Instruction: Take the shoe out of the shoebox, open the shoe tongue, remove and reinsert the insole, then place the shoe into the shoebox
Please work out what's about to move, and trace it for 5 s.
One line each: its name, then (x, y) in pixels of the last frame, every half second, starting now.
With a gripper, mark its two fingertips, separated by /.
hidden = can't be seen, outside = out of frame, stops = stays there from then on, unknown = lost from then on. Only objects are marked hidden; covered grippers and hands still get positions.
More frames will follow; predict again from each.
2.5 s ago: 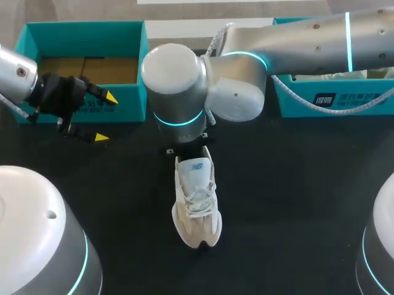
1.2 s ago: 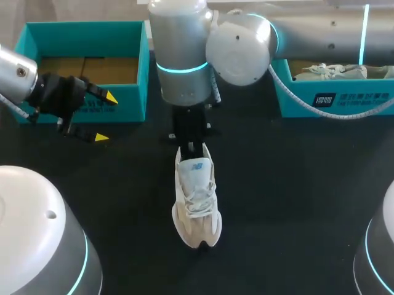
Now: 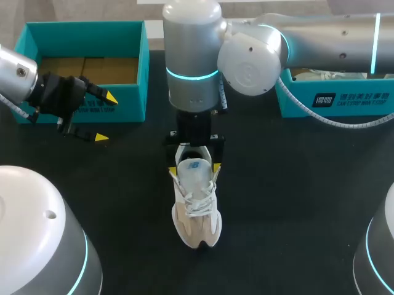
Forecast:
white and beige sneaker: (196, 194) (196, 194) (196, 194) (196, 194) (196, 194) (196, 194) (196, 194) (196, 194) (195, 194) (191, 194) (187, 192)
robot's right gripper: (177, 176)/(211, 173) (187, 179)/(211, 176) (193, 179)/(203, 178) (187, 153)/(200, 148) (190, 142)/(203, 126) (189, 150)/(195, 120) (193, 150)/(198, 121) (195, 153)/(198, 125) (191, 153)/(192, 132) (192, 156)/(193, 141) (195, 149)/(196, 146)

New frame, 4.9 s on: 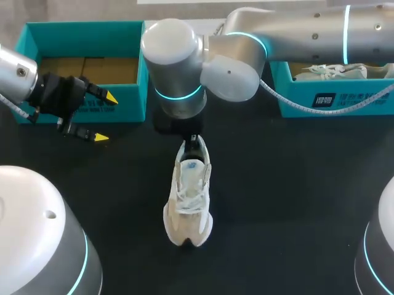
white and beige sneaker: (189, 194) (193, 168) (218, 126) (233, 108) (254, 99) (294, 74) (320, 56) (343, 44) (367, 32) (380, 24) (382, 23)
robot's right gripper: (196, 151)/(196, 147) (196, 125)/(196, 121) (212, 77)/(212, 73) (224, 64)/(223, 60) (234, 57)/(234, 53) (284, 33)/(283, 29) (297, 27)/(296, 23) (305, 21)/(303, 17) (343, 1)/outside outside outside

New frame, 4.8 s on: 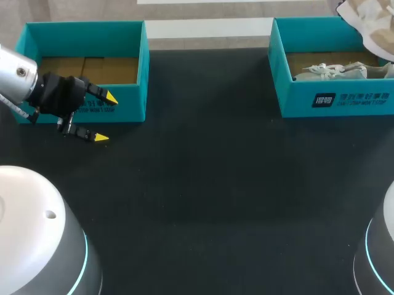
white and beige sneaker: (380, 23) (383, 24) (386, 25) (386, 25) (377, 30) (362, 30) (347, 23) (345, 18) (346, 10) (346, 15) (345, 21)
robot's right gripper: outside outside outside outside (381, 1)/outside (387, 4)/(389, 2) (389, 11)/(393, 10) (390, 10)/(393, 9) outside outside outside

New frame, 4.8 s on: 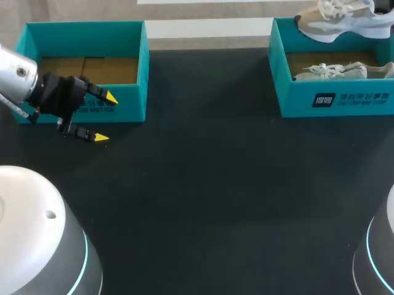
white and beige sneaker: (347, 18) (344, 27) (340, 36) (337, 42) (335, 47) (332, 51) stops
robot's right gripper: outside (390, 32)/(393, 31) (385, 35)/(389, 34) (382, 41)/(386, 40) (377, 45)/(381, 45) (373, 53)/(377, 52) (371, 56)/(378, 55) (367, 51)/(381, 49) (366, 42)/(384, 39) (363, 33)/(387, 29) (356, 31)/(387, 28)

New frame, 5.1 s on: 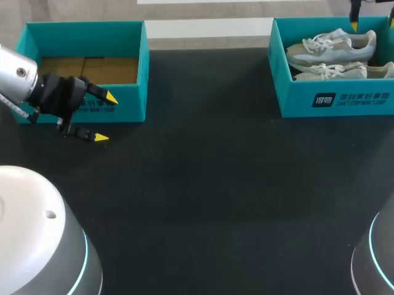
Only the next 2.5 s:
robot's left gripper: (115, 108)/(107, 139) (113, 104)/(107, 135) (99, 88)/(106, 114) (95, 93)/(113, 111) (76, 95)/(102, 102) (61, 95)/(90, 98)
robot's right gripper: (356, 32)/(387, 29) (356, 37)/(387, 34) (351, 48)/(382, 45) (352, 55)/(384, 50) (347, 64)/(380, 61) (348, 83)/(382, 83)

